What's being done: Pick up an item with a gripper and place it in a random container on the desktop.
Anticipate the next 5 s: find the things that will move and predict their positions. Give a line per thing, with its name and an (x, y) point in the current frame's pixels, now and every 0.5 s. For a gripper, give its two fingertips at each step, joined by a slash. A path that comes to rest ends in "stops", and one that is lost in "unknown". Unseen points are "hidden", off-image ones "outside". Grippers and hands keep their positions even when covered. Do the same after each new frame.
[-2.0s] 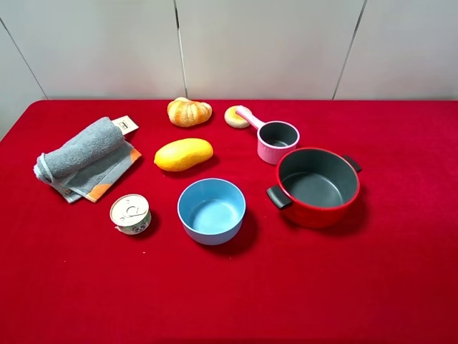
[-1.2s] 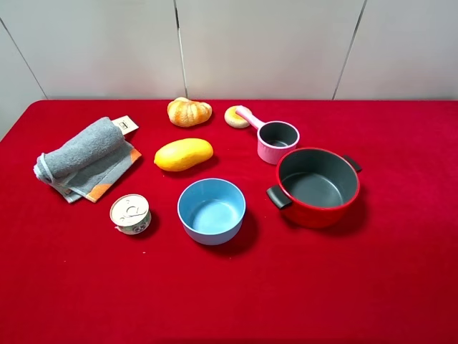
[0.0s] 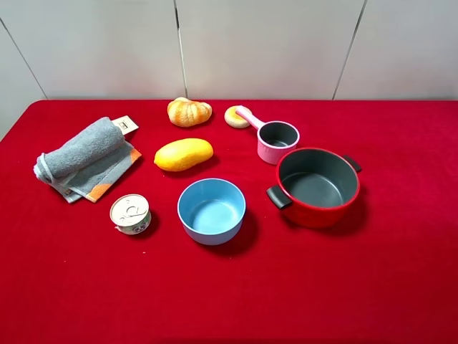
black robot gripper: outside outside outside (13, 209)/(15, 202) (42, 174)/(45, 167) (77, 189)/(77, 180) (112, 209)/(110, 198) (125, 223)/(119, 192) (132, 229)/(126, 198) (137, 238)/(130, 203) (144, 242)/(132, 206)

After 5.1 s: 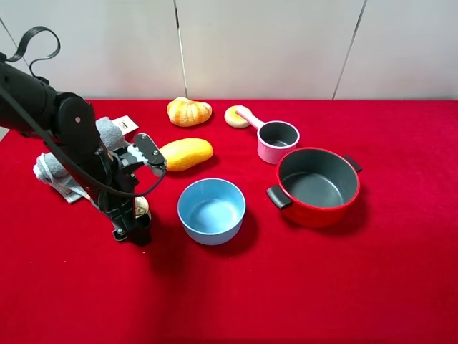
small pull-tab tin can: (131, 214) (131, 214) (133, 219) (133, 219) (132, 215) (132, 193) (144, 165) (180, 147) (221, 131) (249, 124) (262, 126)
black robot gripper: (145, 243)/(133, 206) (144, 241)/(133, 207) (140, 236)/(131, 210) (140, 236)/(131, 210) (140, 232)/(130, 206) (142, 208)/(132, 184) (154, 179)/(143, 157) (189, 162)/(178, 140) (230, 145)/(220, 123) (257, 139)/(248, 116) (268, 141)/(261, 119)

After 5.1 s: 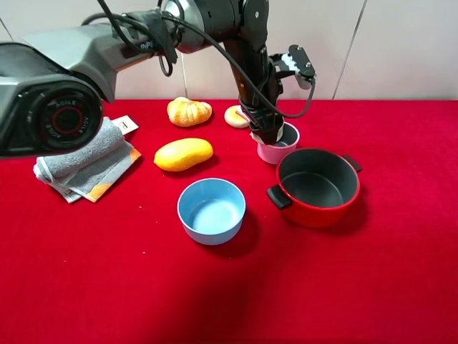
small pull-tab tin can: (266, 127) (272, 125) (281, 120) (281, 123) (281, 124) (278, 139) stops
black robot gripper: (270, 142)/(265, 120) (276, 142)/(272, 119) (283, 138)/(281, 115) (284, 140)/(281, 117) (283, 141)/(281, 118) (283, 145)/(280, 116) (282, 147)/(277, 115) (279, 146)/(278, 115) (264, 133)/(274, 106) (208, 137)/(217, 102) (128, 175)/(134, 145)

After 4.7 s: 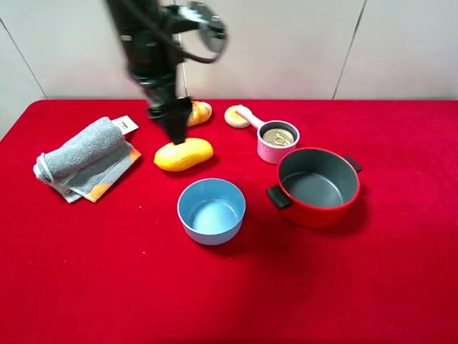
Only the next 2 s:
black robot gripper: (179, 143)/(186, 105) (99, 193)/(105, 168) (20, 244)/(24, 232) (4, 288)/(7, 279) outside

